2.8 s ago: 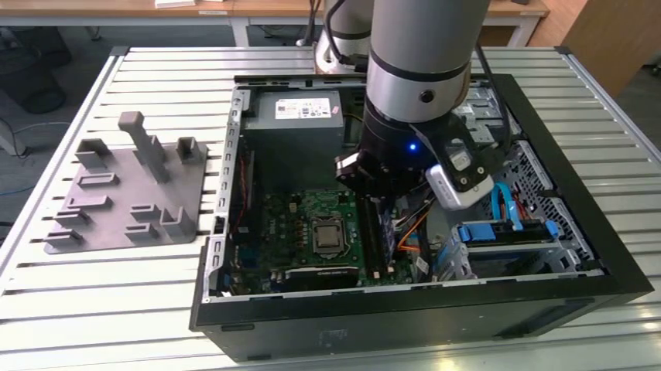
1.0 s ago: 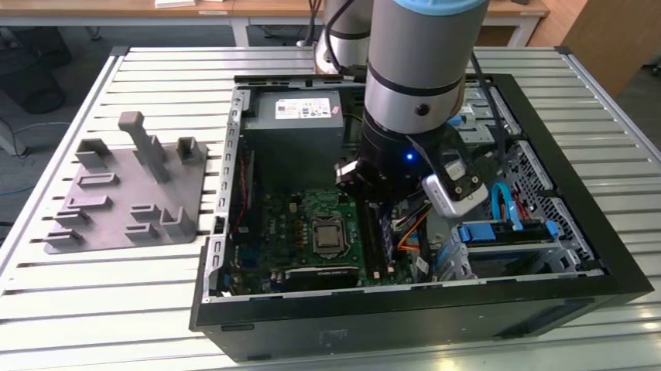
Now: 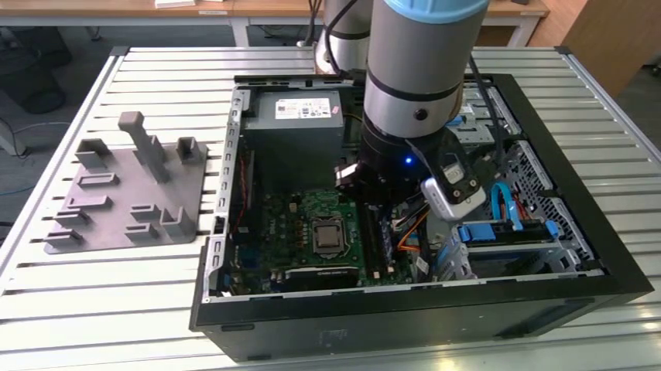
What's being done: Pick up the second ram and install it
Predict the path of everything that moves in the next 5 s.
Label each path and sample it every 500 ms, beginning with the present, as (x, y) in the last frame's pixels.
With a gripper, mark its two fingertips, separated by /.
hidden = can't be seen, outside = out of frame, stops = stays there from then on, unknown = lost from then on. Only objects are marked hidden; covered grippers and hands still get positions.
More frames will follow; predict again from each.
blue RAM stick: (383, 227) (383, 227) (382, 228) (379, 227) (376, 227) (374, 226) (371, 226) (370, 226) stops
gripper: (384, 218)/(381, 218) (384, 219)/(381, 219) (383, 219)/(380, 219) (381, 217)/(379, 218) (376, 218)/(373, 219) (371, 219)/(369, 220) (371, 221)/(368, 221) (371, 222)/(368, 222) (367, 224)/(365, 224) (364, 225)/(361, 225) (362, 225)/(359, 226)

